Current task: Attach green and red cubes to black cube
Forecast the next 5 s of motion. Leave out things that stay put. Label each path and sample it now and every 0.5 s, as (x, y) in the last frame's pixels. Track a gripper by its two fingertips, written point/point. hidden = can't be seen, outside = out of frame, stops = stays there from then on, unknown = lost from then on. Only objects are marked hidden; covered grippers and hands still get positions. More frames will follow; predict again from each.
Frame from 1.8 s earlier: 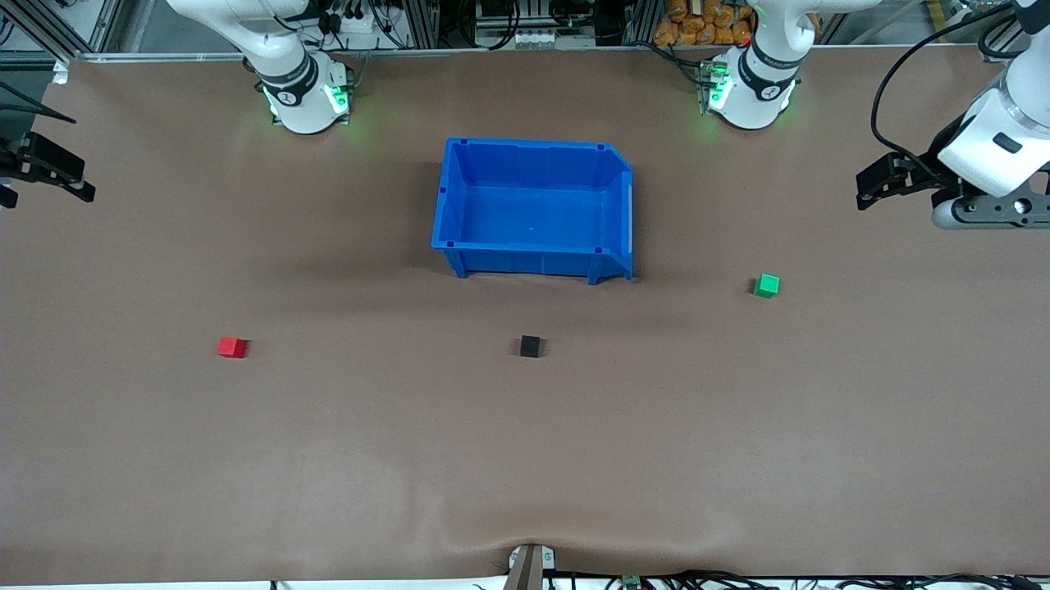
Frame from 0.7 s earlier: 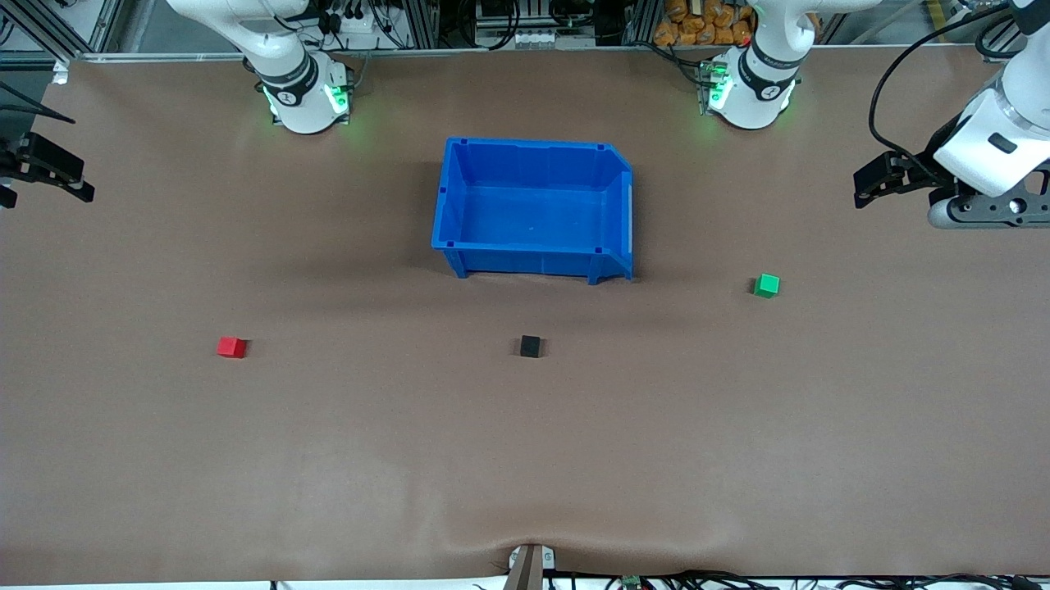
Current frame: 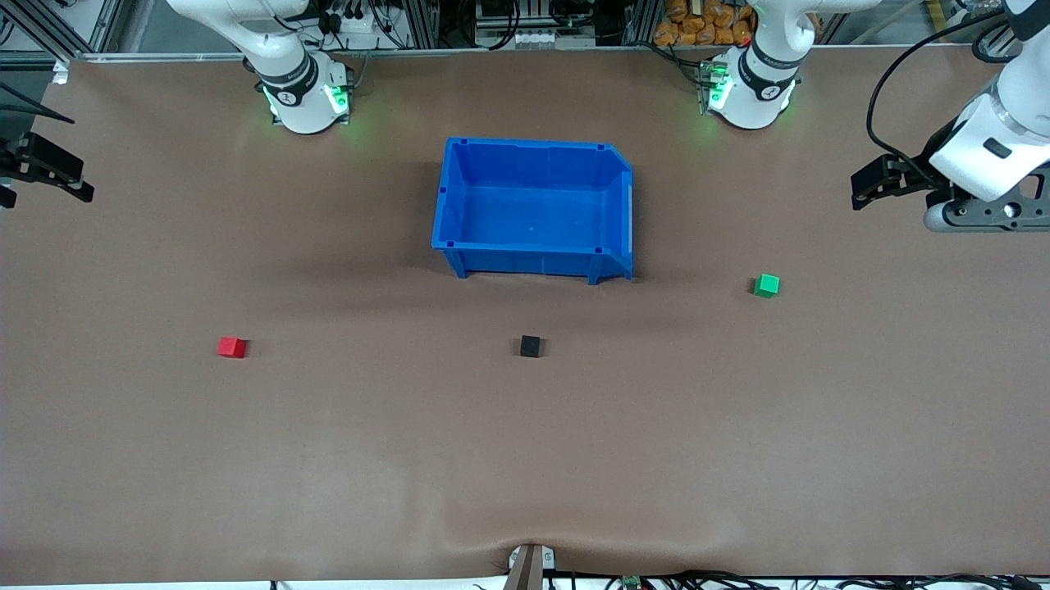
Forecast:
red cube: (231, 347) (231, 347) (231, 347) (231, 347) (231, 347) (231, 347) (231, 347) (279, 349) (363, 351) (447, 353) (490, 352)
robot's left gripper: (860, 210)/(930, 209) (846, 237)/(912, 236) (822, 271)/(883, 271) (812, 284)/(872, 285) (812, 292)/(871, 292) (810, 296)/(868, 297) (808, 298)/(866, 298) (795, 308)/(851, 310) (772, 319)/(824, 322) (746, 295)/(792, 299) (753, 282)/(796, 287)
robot's right gripper: (16, 200)/(88, 195) (15, 200)/(87, 195) (24, 212)/(94, 207) (46, 246)/(111, 244) (137, 315)/(186, 316) (185, 341)/(229, 345) (219, 345)/(243, 347) (257, 351)/(271, 359) (377, 358)/(384, 375) (471, 354)/(474, 372) (491, 342)/(494, 360)

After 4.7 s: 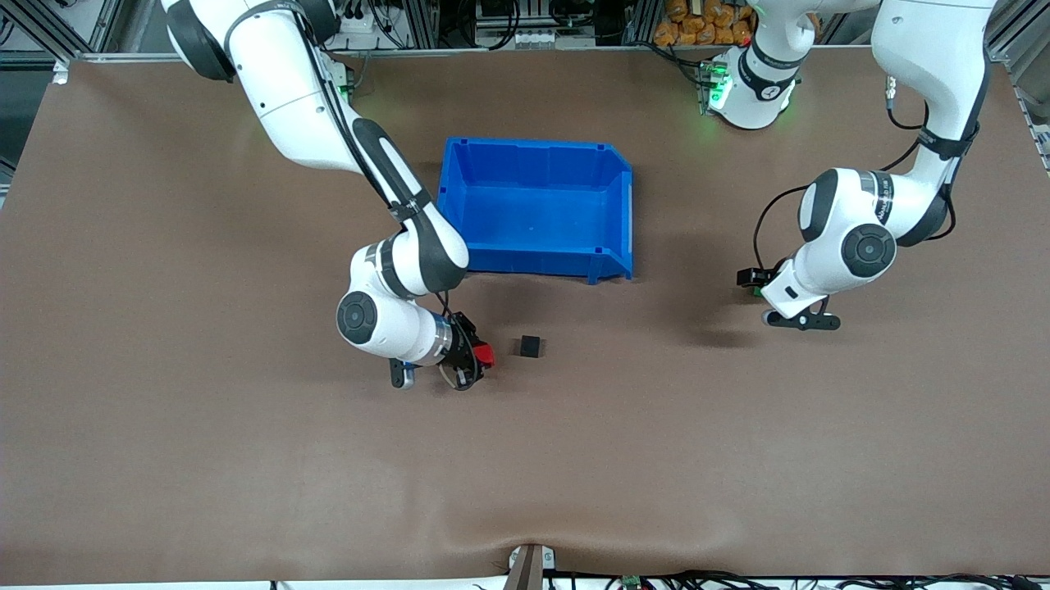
red cube: (482, 354) (495, 351) (509, 347) stops
green cube: (766, 285) (766, 285) (766, 285) hidden (771, 311) (735, 334) (676, 338) (607, 333) (575, 330) (559, 335) (554, 342)
robot's left gripper: (747, 286)/(791, 289) (752, 281)/(794, 287) (747, 285)/(788, 291) (758, 291)/(775, 295) (770, 318)/(788, 317) (738, 346)/(754, 336) (650, 342)/(658, 327) (604, 342)/(607, 325) (575, 335)/(577, 317) (560, 343)/(560, 325) (554, 349)/(554, 332)
robot's right gripper: (483, 346)/(486, 364) (497, 339)/(499, 357) (508, 339)/(509, 358) (498, 334)/(501, 376) (428, 376)/(430, 421) (284, 362)/(304, 407) (116, 305)/(157, 337) (15, 215)/(78, 231) (25, 191)/(88, 201) (4, 188)/(71, 200) outside/(63, 198)

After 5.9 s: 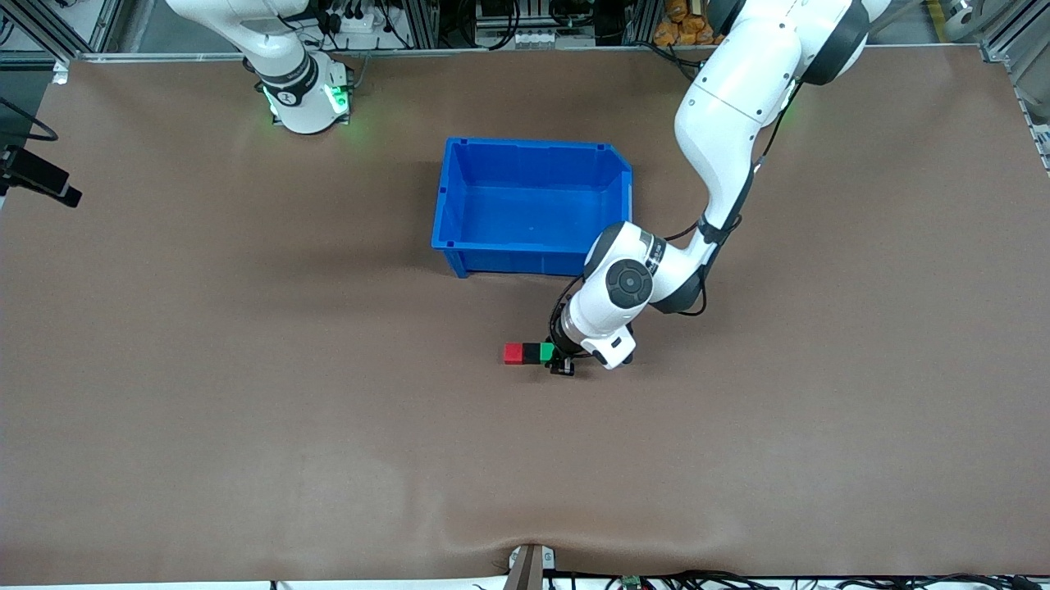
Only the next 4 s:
robot's left gripper: (550, 361)/(550, 339) (557, 377)/(560, 335) (621, 396)/(632, 350) (727, 395)/(757, 354) (829, 338)/(880, 314) (846, 246)/(909, 243) (863, 205)/(930, 208) (880, 197)/(948, 201) (879, 201)/(947, 205)

